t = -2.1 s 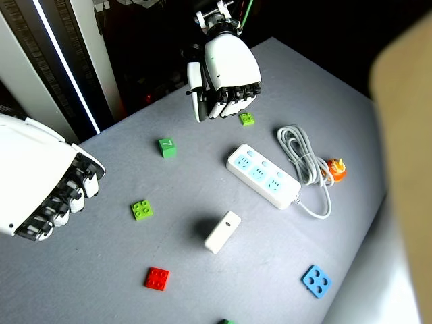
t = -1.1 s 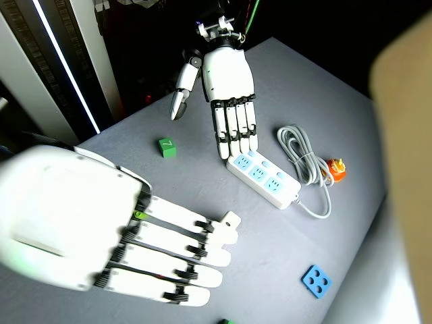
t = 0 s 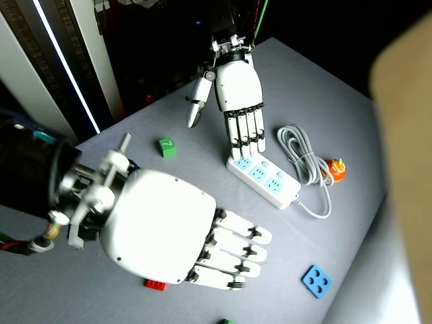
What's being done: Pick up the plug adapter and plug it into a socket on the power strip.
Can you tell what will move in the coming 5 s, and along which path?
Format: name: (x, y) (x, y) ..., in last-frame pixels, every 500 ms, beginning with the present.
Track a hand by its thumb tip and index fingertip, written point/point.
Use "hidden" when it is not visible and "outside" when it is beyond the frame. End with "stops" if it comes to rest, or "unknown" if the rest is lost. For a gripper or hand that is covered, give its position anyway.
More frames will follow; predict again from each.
white plug adapter: (222, 232) (222, 232) (222, 232) hidden hidden (222, 232) (222, 232) (222, 232) (222, 232) hidden (256, 215)
left robot hand: (190, 210)/(271, 239) (200, 228)/(261, 263) (207, 228)/(265, 255) (212, 225)/(269, 246) (211, 225)/(267, 246) (212, 226)/(267, 247) (213, 227)/(260, 247) (215, 227)/(248, 243) (215, 227)/(236, 239) (223, 223)/(242, 233) (241, 211)/(262, 225)

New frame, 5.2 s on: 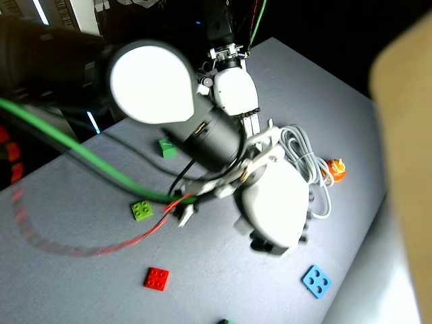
white plug adapter: (256, 215) (264, 205) (272, 196) (279, 186) stops
left robot hand: (248, 206)/(270, 221) (255, 196)/(277, 212) (262, 187)/(284, 202) (269, 178)/(291, 192) (269, 176)/(290, 190) (268, 173)/(290, 187) (267, 174)/(289, 188) (266, 176)/(288, 190) (265, 177)/(288, 190) (263, 177)/(293, 190) (261, 175)/(305, 190)

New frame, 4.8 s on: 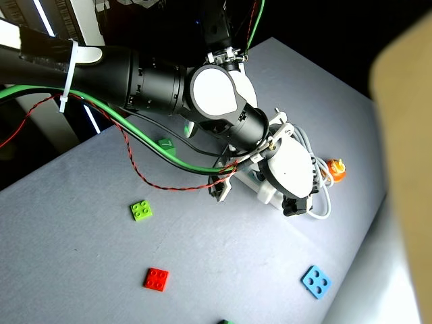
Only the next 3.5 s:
left robot hand: (262, 176)/(300, 190) (260, 174)/(312, 191) (220, 182)/(274, 206) (169, 192)/(223, 226) (138, 192)/(179, 236) (118, 187)/(139, 237) (119, 167)/(116, 213) (108, 145)/(115, 181)
right robot hand: (187, 137)/(234, 163) (188, 137)/(234, 163) (188, 139)/(235, 163) (188, 141)/(235, 163) (197, 132)/(237, 148) (204, 122)/(238, 133) (203, 119)/(236, 129) (221, 124)/(237, 129)

